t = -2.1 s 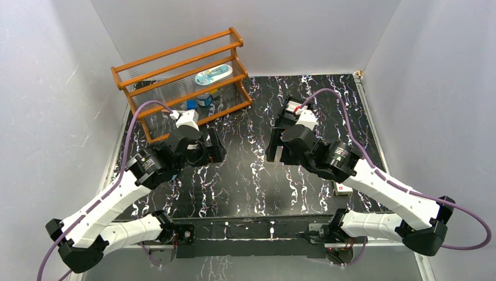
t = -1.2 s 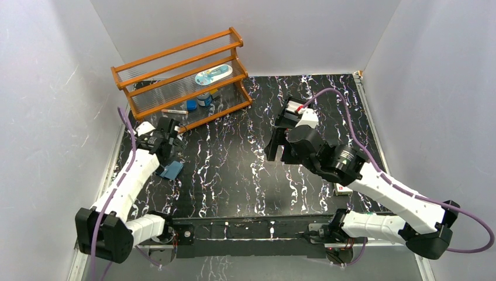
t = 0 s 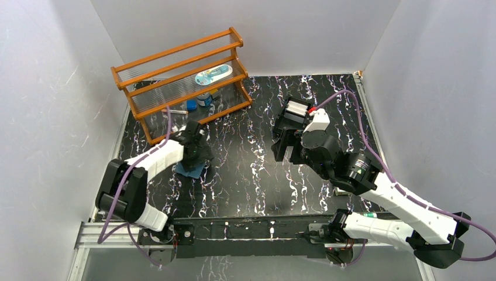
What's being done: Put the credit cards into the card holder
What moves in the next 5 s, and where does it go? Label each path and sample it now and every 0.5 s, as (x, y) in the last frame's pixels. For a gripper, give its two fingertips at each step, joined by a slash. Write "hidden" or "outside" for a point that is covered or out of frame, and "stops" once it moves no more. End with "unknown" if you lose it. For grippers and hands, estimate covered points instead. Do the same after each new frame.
blue card holder: (191, 167) (216, 165) (228, 163) (228, 163) (228, 163) (228, 163) (237, 161) (246, 161) (245, 164) stops
robot's left gripper: (195, 168)/(210, 160) (227, 158)/(244, 153) (206, 156)/(223, 152) (229, 179)/(237, 176) (230, 167)/(244, 163) (211, 160)/(226, 155) (229, 172)/(237, 169) (238, 172)/(248, 168) (206, 166)/(220, 161) (194, 164)/(209, 158) (191, 166)/(207, 160)
robot's right gripper: (273, 146)/(296, 145) (275, 150)/(298, 152) (278, 155)/(300, 159) (274, 162)/(296, 167) (275, 166)/(296, 171) (276, 165)/(297, 170) (272, 168)/(293, 172) (266, 172)/(277, 174) (249, 166)/(258, 168) (246, 164)/(255, 166) (251, 163)/(251, 163)

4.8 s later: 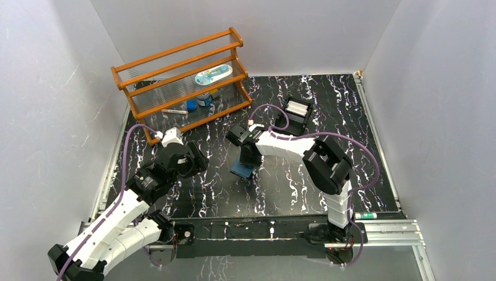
blue card holder: (243, 168) (246, 168) (249, 169) (248, 170) (248, 171) (247, 174) (254, 182) (249, 180) (246, 182) stops
robot's left gripper: (192, 165)/(207, 159) (194, 168)/(208, 162) (217, 172)/(228, 167) (235, 171)/(246, 166) (241, 171)/(243, 170) (236, 175)/(239, 174) (228, 183)/(239, 178) (234, 183)/(245, 177) (232, 181)/(244, 175) (231, 183)/(243, 178) (232, 184)/(241, 180)
robot's right gripper: (247, 164)/(254, 165) (254, 165)/(254, 165) (255, 169)/(255, 169) (253, 171)/(253, 171) (255, 170)/(255, 170) (261, 171)/(261, 171) (265, 176)/(265, 176) (256, 172)/(256, 172) stops

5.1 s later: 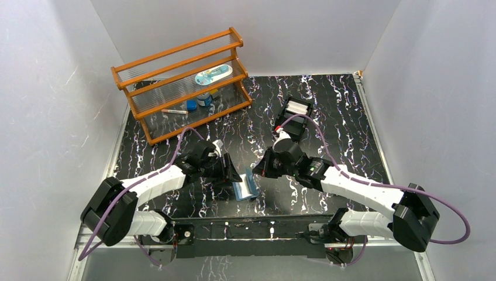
robot's left gripper: (232, 184)/(241, 180) (230, 186)/(241, 182) (229, 188)/(240, 183) (231, 187)/(242, 182) (239, 184)/(244, 182) (244, 183)/(245, 183) (243, 184)/(244, 184) stops
robot's right gripper: (254, 170)/(254, 170) (268, 173)/(268, 173) (275, 177)/(275, 177) (279, 181)/(279, 181) (279, 181)/(279, 181) (274, 178)/(279, 180) (259, 168)/(268, 172) (250, 168)/(261, 172) (243, 170)/(254, 173) (242, 176)/(253, 178) (243, 176)/(252, 178)

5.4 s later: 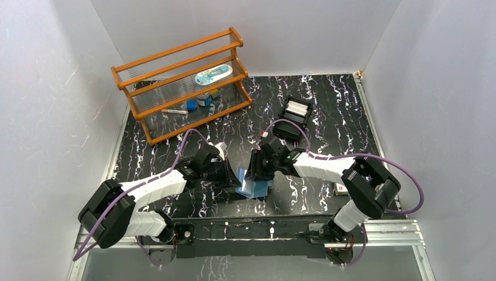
robot's right gripper: (245, 177)/(254, 178) (253, 180)/(262, 181) (255, 174)/(264, 176) (244, 175)/(253, 178) (240, 177)/(250, 179) (238, 178)/(248, 180) (243, 181)/(254, 182) (255, 181)/(265, 182) (266, 185)/(275, 185) (267, 185)/(276, 185) (264, 182)/(274, 182)

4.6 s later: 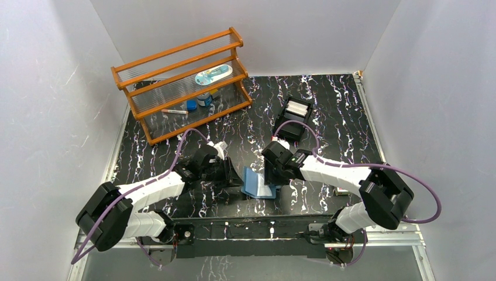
robot's left gripper: (240, 184)/(243, 183) (237, 186)/(244, 184) (239, 186)/(248, 183) (242, 180)/(253, 177) (243, 178)/(244, 178) (242, 181)/(243, 181) (243, 180)/(244, 180) (240, 184)/(241, 184) stops
robot's right gripper: (266, 183)/(275, 183) (265, 183)/(274, 183) (265, 183)/(273, 183) (265, 183)/(273, 183) (270, 184)/(279, 184) (268, 177)/(270, 177) (252, 178)/(252, 178) (265, 184)/(265, 184) (262, 183)/(265, 183) (261, 144)/(266, 142) (285, 124)/(298, 116)

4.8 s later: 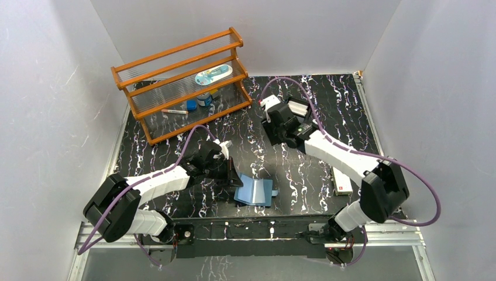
grey credit card with black stripe: hidden hidden hidden hidden hidden hidden hidden hidden (271, 130) (258, 168) (253, 182)
robot's right gripper: (272, 136)/(280, 132) (289, 120)/(298, 112) (296, 119)/(303, 111) (300, 116)/(304, 111) (301, 112)/(303, 109) (301, 113)/(301, 113) (297, 115)/(297, 115) (290, 113)/(290, 113) (272, 149)/(272, 149) (258, 177)/(258, 177) (259, 190)/(259, 190)

